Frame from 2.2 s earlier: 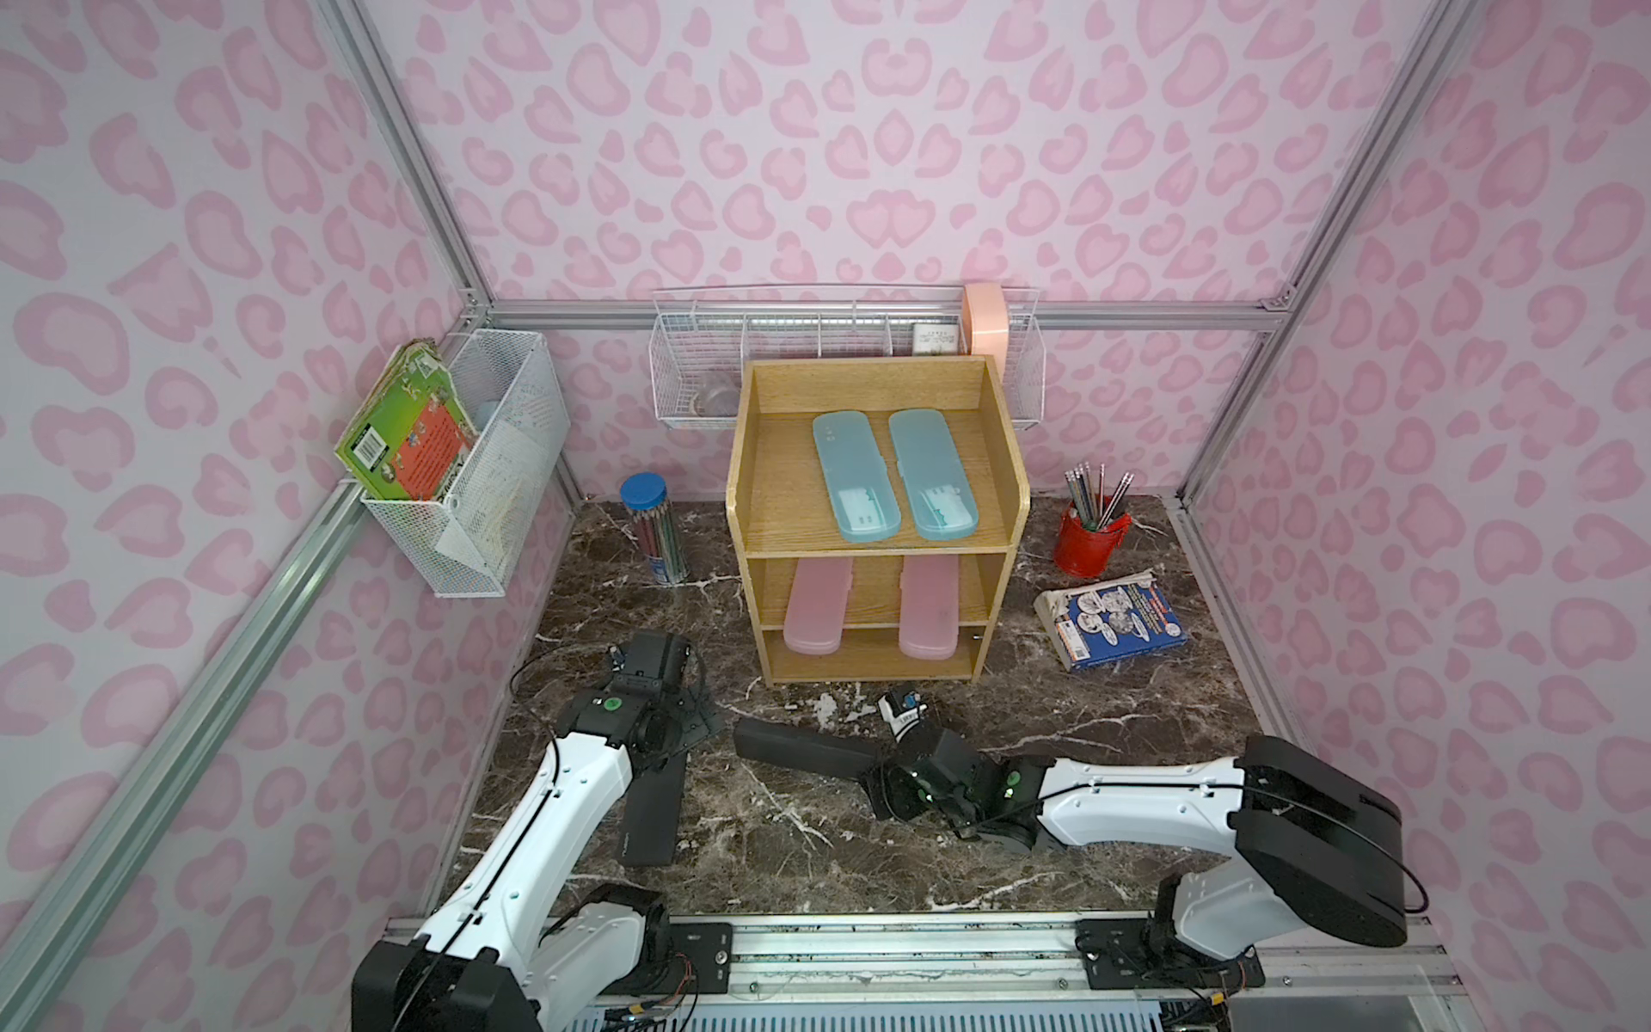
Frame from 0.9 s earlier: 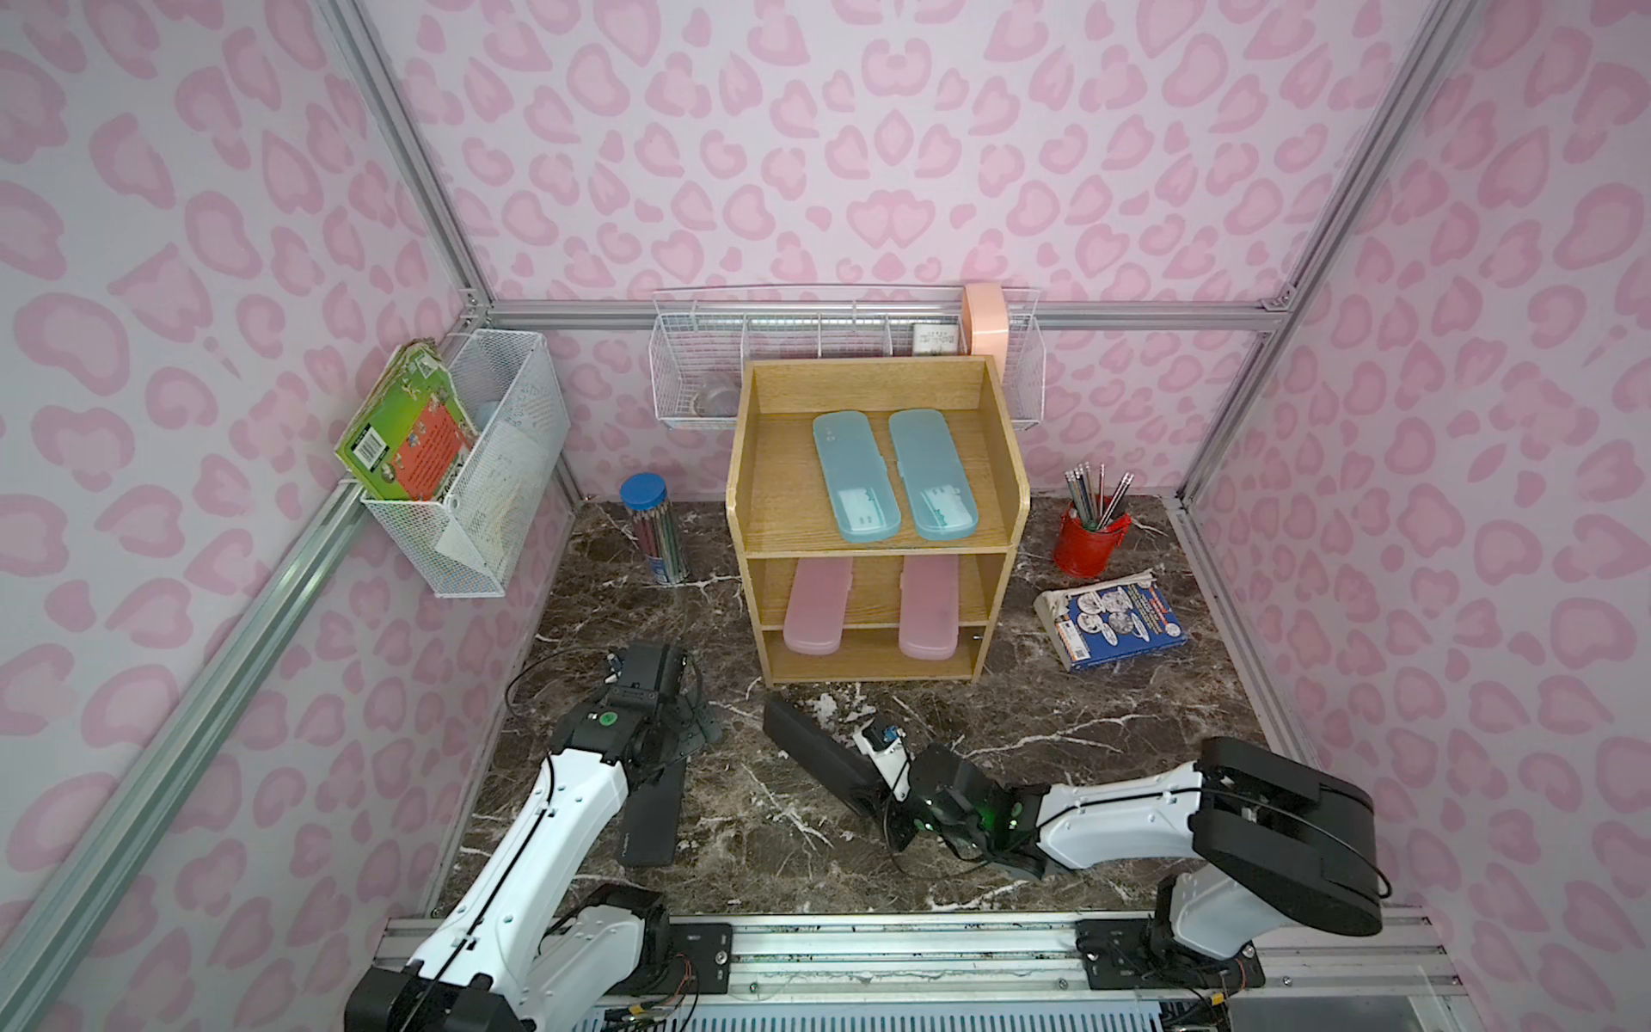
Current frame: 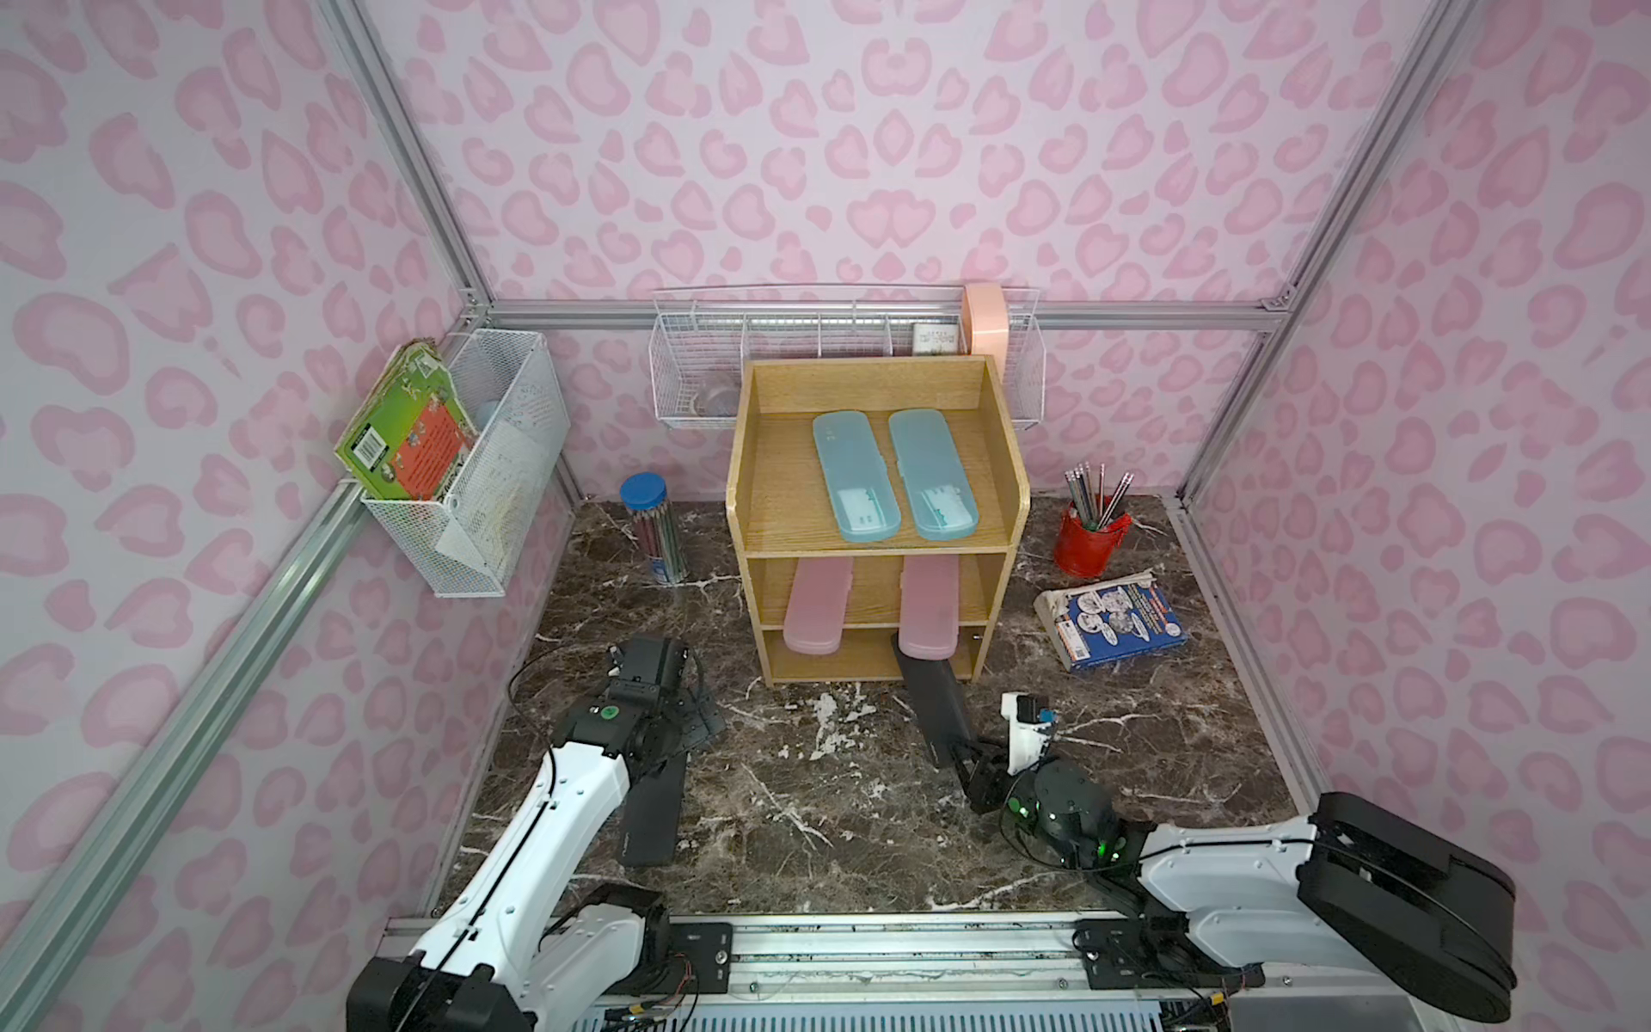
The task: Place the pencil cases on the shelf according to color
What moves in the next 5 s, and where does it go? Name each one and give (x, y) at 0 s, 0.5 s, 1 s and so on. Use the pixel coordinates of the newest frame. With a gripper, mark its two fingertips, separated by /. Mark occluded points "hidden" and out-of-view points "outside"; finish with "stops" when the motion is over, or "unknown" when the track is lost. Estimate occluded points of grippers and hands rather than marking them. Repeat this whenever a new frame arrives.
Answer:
black pencil case: (939, 709) (944, 686) (937, 672) (925, 660) (896, 660) (872, 660) stops
left gripper: (715, 733)/(691, 709) (717, 728)/(694, 704) (714, 725)/(685, 706) (712, 726)/(677, 711) (714, 743)/(671, 733) (719, 758)/(670, 752) (744, 767)/(695, 759) (754, 772)/(705, 762) (722, 769)/(672, 760) (742, 780)/(690, 773) (768, 792)/(716, 784)
right gripper: (957, 769)/(991, 756) (949, 735)/(980, 722) (939, 721)/(970, 704) (928, 713)/(957, 691) (910, 731)/(928, 704) (899, 751)/(908, 718) (918, 775)/(919, 735) (931, 799)/(925, 752) (911, 818)/(902, 771) (914, 829)/(903, 781) (929, 833)/(919, 785)

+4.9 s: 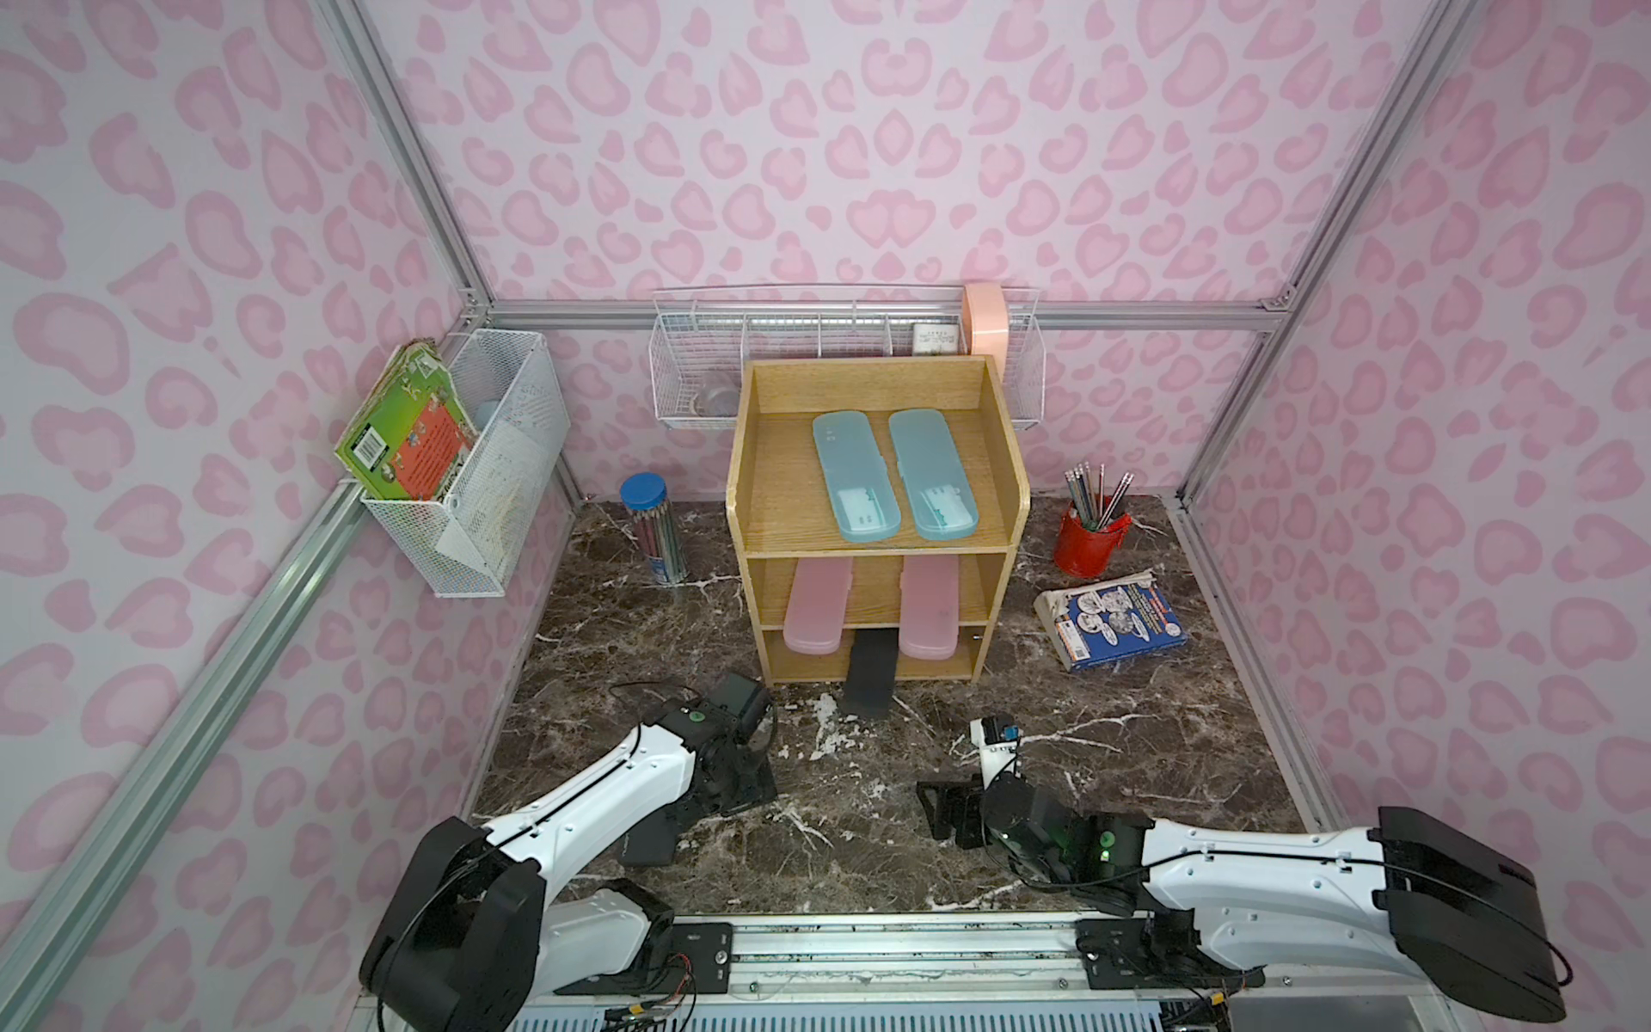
black pencil case: (655, 802) (655, 802) (655, 802) (655, 802) (655, 802) (655, 802) (655, 802) (655, 802) (655, 802) (678, 792) (730, 782)
left gripper: (771, 792)/(720, 784) (753, 792)/(702, 782) (762, 808)/(708, 802) (770, 787)/(718, 780) (743, 775)/(692, 767) (708, 767)/(658, 759) (709, 769)/(659, 762) (735, 777)/(684, 771) (730, 766)/(681, 759) (722, 738)/(650, 743) (769, 761)/(686, 779)
right gripper: (931, 833)/(921, 784) (921, 833)/(911, 787) (910, 836)/(899, 789) (898, 840)/(889, 792) (837, 839)/(831, 791) (764, 837)/(761, 790) (782, 837)/(779, 790) (859, 838)/(857, 792) (862, 846)/(854, 797) (849, 851)/(844, 800) (857, 839)/(851, 790)

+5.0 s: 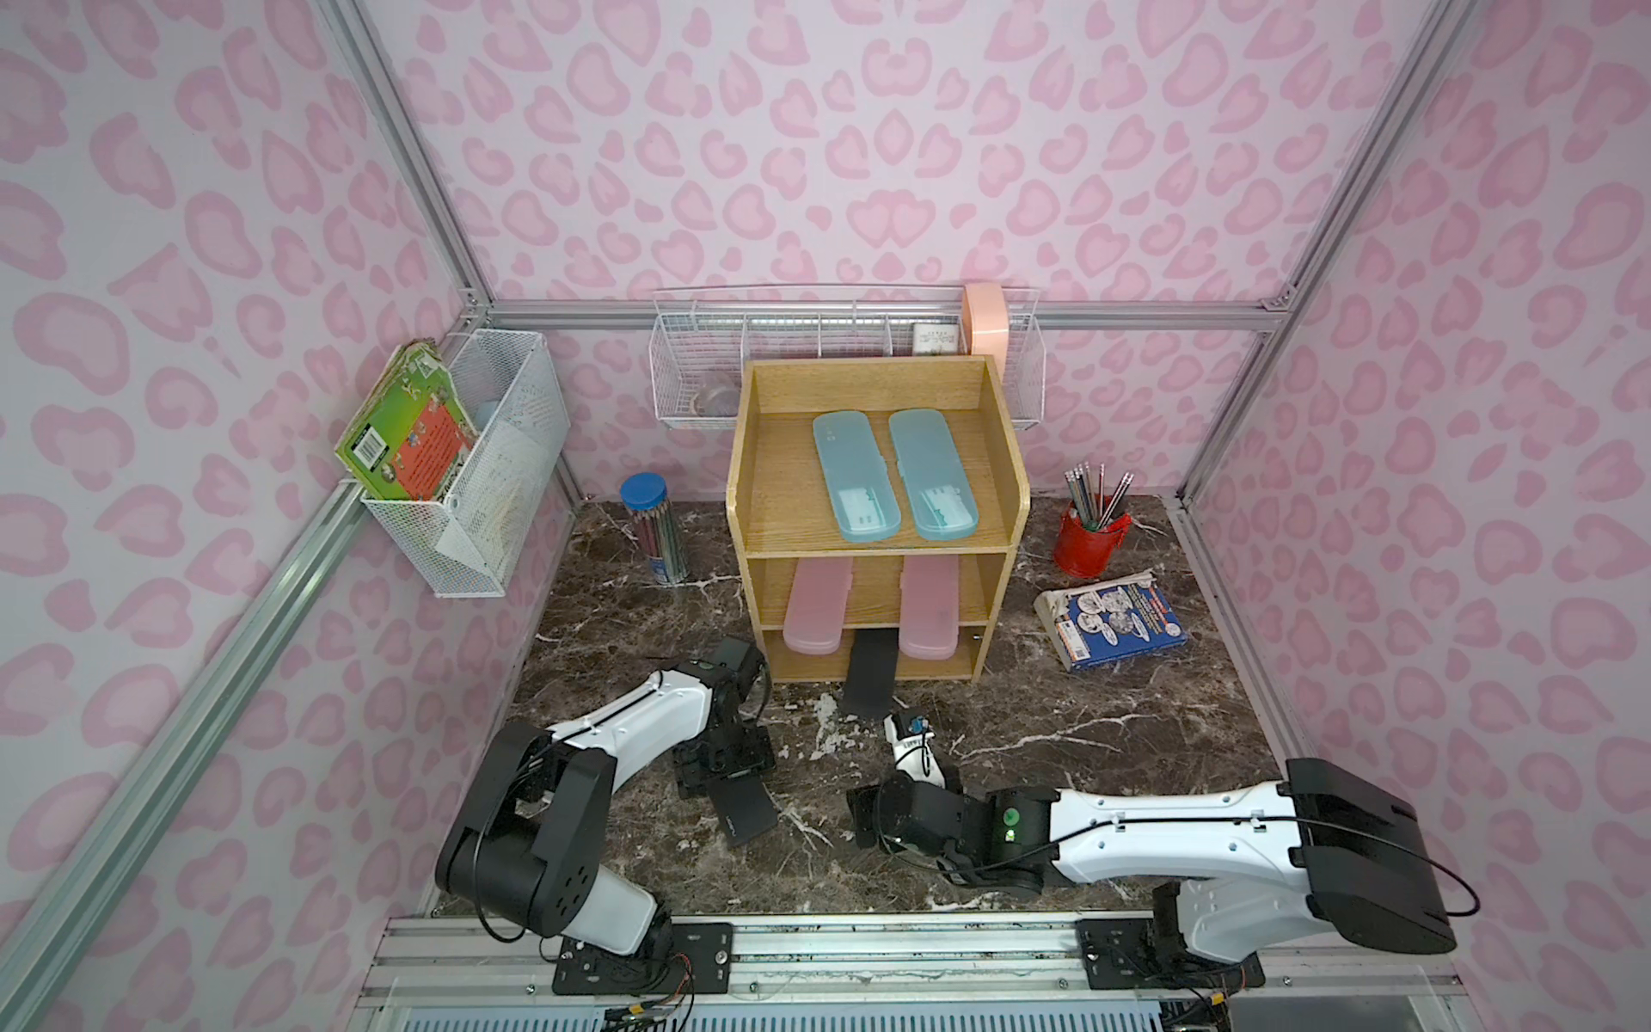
black pencil case: (730, 782) (769, 779) (767, 773) (765, 767) (778, 752) (815, 723) (818, 702) (811, 684) (805, 666) stops
left gripper: (769, 761)/(686, 779) (810, 756)/(720, 777) (768, 758)/(701, 762) (727, 760)/(682, 747) (701, 758)/(671, 735) (699, 750)/(671, 727) (698, 740)/(668, 718) (696, 730)/(666, 710) (694, 720)/(663, 702) (704, 691)/(648, 682) (713, 662)/(633, 663)
right gripper: (857, 838)/(851, 789) (857, 844)/(849, 795) (818, 837)/(829, 801) (779, 830)/(809, 807) (767, 817)/(809, 804) (796, 796)/(838, 790) (818, 785)/(859, 777) (839, 775)/(878, 764) (859, 766)/(898, 751) (963, 718)/(1026, 713) (1068, 670)/(1154, 676)

